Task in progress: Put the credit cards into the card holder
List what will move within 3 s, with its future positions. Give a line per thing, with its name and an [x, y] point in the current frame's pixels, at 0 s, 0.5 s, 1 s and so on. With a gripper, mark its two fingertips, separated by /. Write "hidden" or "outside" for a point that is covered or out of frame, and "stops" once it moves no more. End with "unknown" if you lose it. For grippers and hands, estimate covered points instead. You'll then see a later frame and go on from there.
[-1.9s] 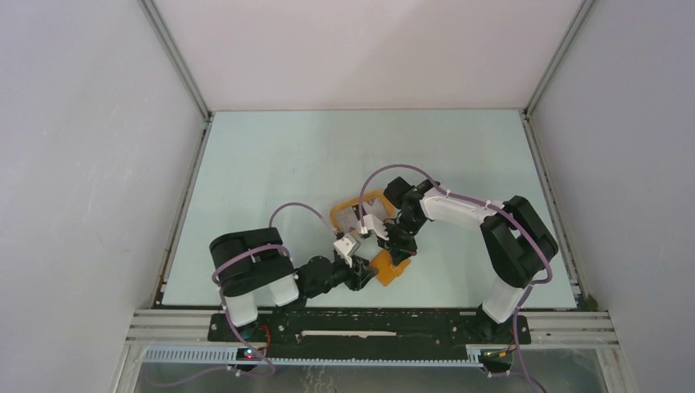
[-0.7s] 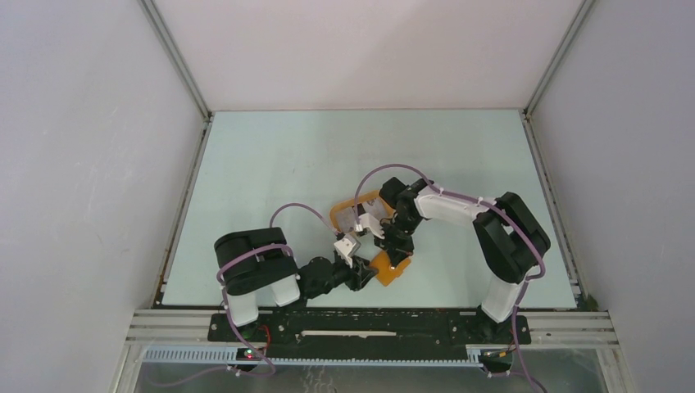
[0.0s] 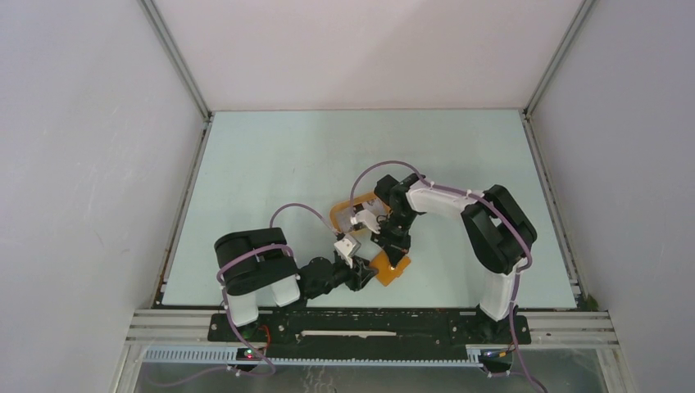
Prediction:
robot's left gripper: [371, 263]/[378, 270] [371, 263]/[378, 270] [371, 263]/[378, 270] [371, 262]/[378, 270] [371, 264]/[378, 271] [380, 258]/[388, 266] [343, 209]/[365, 225]
robot's right gripper: [393, 265]/[393, 265] [393, 265]/[393, 265] [393, 265]/[393, 265] [391, 269]/[393, 264] [389, 253]/[390, 243] [412, 223]/[414, 211] [450, 202]/[470, 175]

